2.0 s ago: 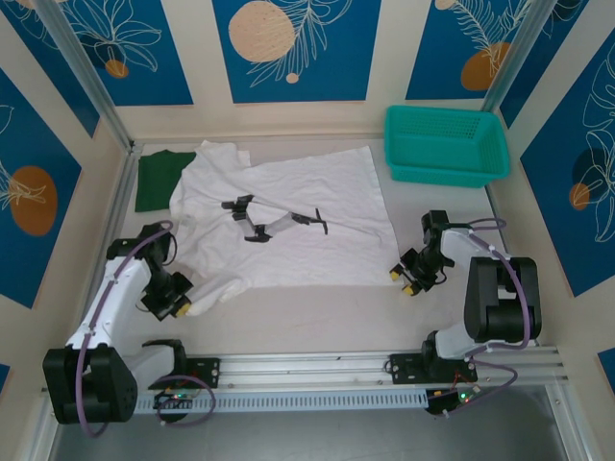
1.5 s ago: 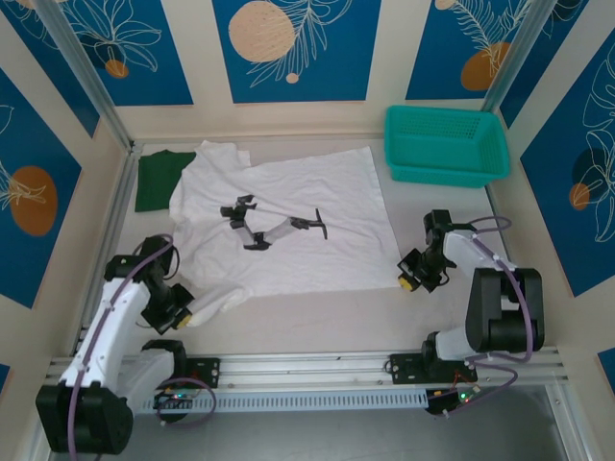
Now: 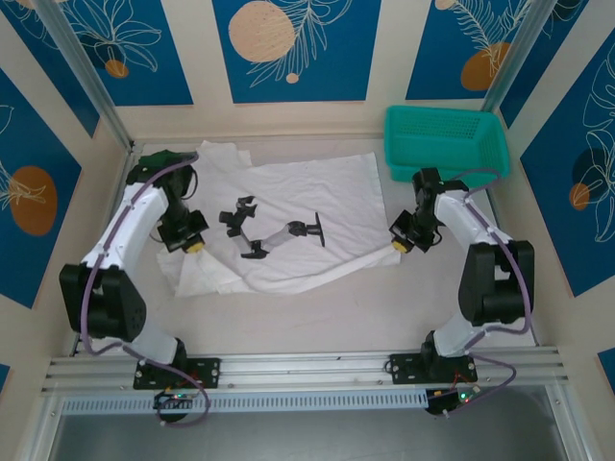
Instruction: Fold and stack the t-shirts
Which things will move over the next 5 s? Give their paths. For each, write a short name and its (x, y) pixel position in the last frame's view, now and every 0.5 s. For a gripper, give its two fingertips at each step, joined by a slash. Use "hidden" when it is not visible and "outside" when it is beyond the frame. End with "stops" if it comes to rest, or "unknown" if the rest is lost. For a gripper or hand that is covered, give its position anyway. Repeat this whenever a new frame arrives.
white printed t-shirt: (273, 223) (273, 215) (273, 211) (273, 211) (273, 211) (274, 214) (277, 223) (278, 237) stops
robot's left gripper: (196, 250)/(196, 250) (198, 216)/(198, 216) (172, 206)/(191, 195) (181, 279)/(196, 261) (187, 280)/(194, 270) (176, 268)/(176, 268) (172, 281)/(172, 281) (170, 305)/(174, 301) (162, 265)/(171, 257) (190, 283)/(196, 277) (189, 283)/(193, 279)
robot's right gripper: (398, 247)/(399, 247) (394, 230)/(394, 230) (392, 212)/(406, 223) (378, 249)/(391, 260) (383, 255)/(392, 263) (391, 260)/(391, 261) (396, 284)/(396, 284) (404, 296)/(408, 302) (383, 244)/(397, 256) (240, 259)/(251, 255) (218, 274)/(230, 266)

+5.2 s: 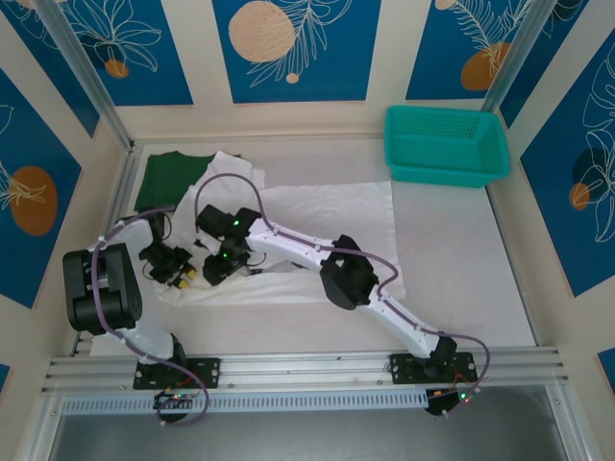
robot's left gripper: (188, 284)/(192, 279) (187, 284)/(191, 280) (186, 286)/(190, 281) (183, 286)/(188, 282) (177, 282)/(184, 276) (202, 246)/(213, 238) (212, 294)/(223, 288) (211, 313)/(224, 307) (210, 283)/(228, 275) (214, 151)/(230, 142) (214, 154)/(225, 147)
robot's right gripper: (214, 281)/(226, 271) (220, 284)/(226, 277) (225, 268)/(226, 267) (239, 246)/(241, 245) (258, 237)/(271, 237) (335, 259)/(348, 264) (366, 292)/(375, 299) (371, 308)/(379, 316) (380, 272)/(393, 288) (400, 215)/(414, 230) (398, 205)/(411, 218)

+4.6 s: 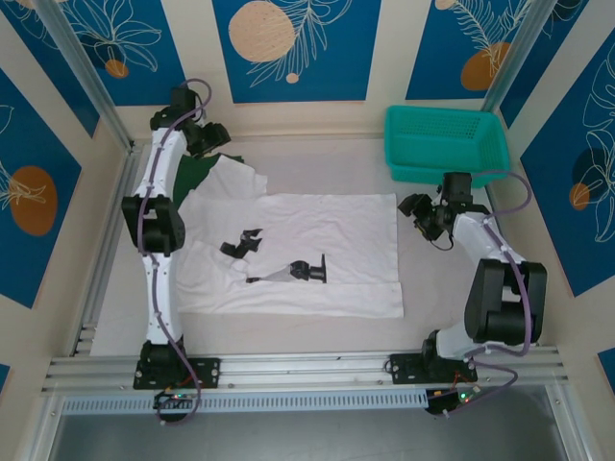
robot's left gripper: (211, 151)/(226, 142) (217, 153)/(227, 147) (223, 154)/(232, 148) (225, 156)/(234, 151) (222, 152)/(231, 149) (221, 156)/(230, 153) (222, 157)/(230, 155) (220, 159)/(230, 157) (224, 159)/(229, 158) (227, 158)/(227, 158) (237, 154)/(237, 154)

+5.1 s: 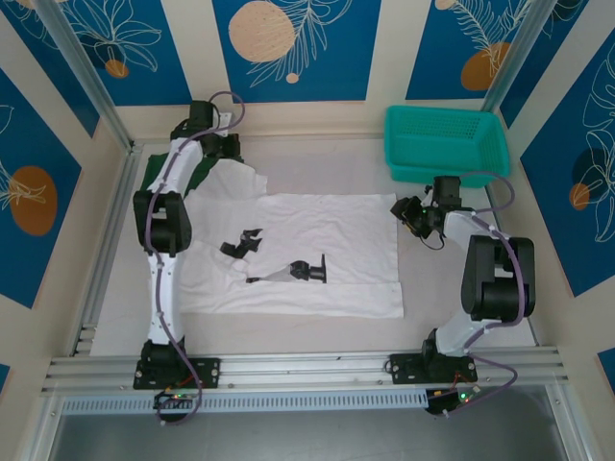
robot's left gripper: (238, 151)/(238, 151) (218, 150)/(228, 148) (221, 162)/(233, 159) (225, 161)/(233, 159) (225, 164)/(230, 163) (227, 163)/(227, 163) (234, 156)/(234, 156) (231, 169)/(231, 169) (230, 180)/(230, 180) stops
robot's right gripper: (394, 211)/(404, 221) (388, 207)/(397, 217) (386, 207)/(396, 217) (386, 208)/(397, 218) (388, 209)/(398, 220) (388, 213)/(398, 223) (387, 212)/(398, 223) (389, 212)/(398, 220) (387, 194)/(397, 202) (390, 198)/(400, 206) (393, 202)/(395, 204)

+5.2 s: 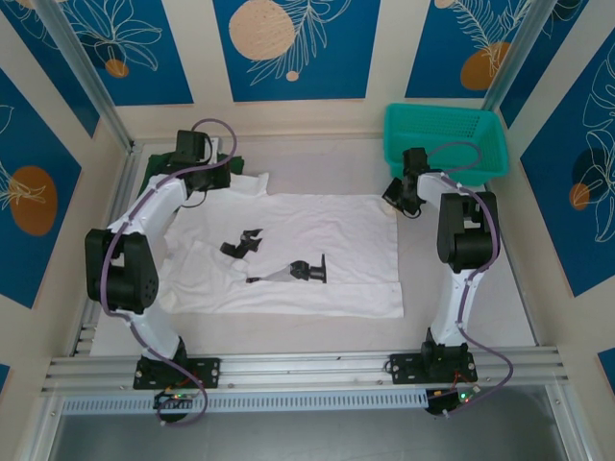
white printed t-shirt: (275, 251) (276, 252) (280, 261) (278, 272) stops
robot's left gripper: (226, 177)/(226, 177) (220, 184)/(220, 184) (192, 216)/(192, 216) (178, 244)/(178, 244) (139, 283)/(159, 267) (161, 249)/(183, 235) (171, 239)/(186, 230) (181, 228)/(181, 228) (162, 223)/(163, 222) (159, 207)/(169, 199) (196, 268)/(206, 262)
robot's right gripper: (393, 203)/(394, 203) (385, 200)/(385, 200) (401, 213)/(402, 213) (403, 233)/(403, 234) (413, 244)/(420, 253) (409, 228)/(416, 238) (372, 233)/(380, 239) (375, 250)/(383, 255) (380, 260)/(388, 267) (382, 245)/(390, 253) (377, 244)/(385, 251)

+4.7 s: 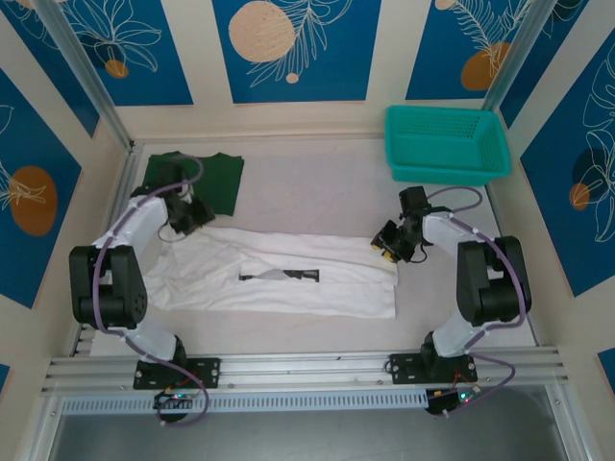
white printed t-shirt: (270, 273) (275, 273) (281, 274) (283, 274) (283, 274) (283, 274) (283, 274) (282, 273) (282, 273) (282, 273) (297, 270)
robot's left gripper: (200, 225)/(209, 220) (192, 269)/(203, 263) (192, 281)/(205, 271) (209, 241)/(219, 233) (212, 251)/(223, 244) (212, 251)/(223, 244) (211, 251)/(223, 244) (209, 251)/(221, 244) (207, 250)/(220, 243) (211, 230)/(226, 223) (221, 277)/(239, 270)
robot's right gripper: (376, 247)/(384, 254) (381, 241)/(389, 249) (393, 228)/(402, 239) (328, 205)/(344, 212) (246, 244)/(258, 244) (242, 253)/(252, 252) (242, 256)/(246, 256) (250, 272)/(253, 271) (264, 292)/(270, 288) (276, 267)/(286, 264) (345, 245)/(356, 251)

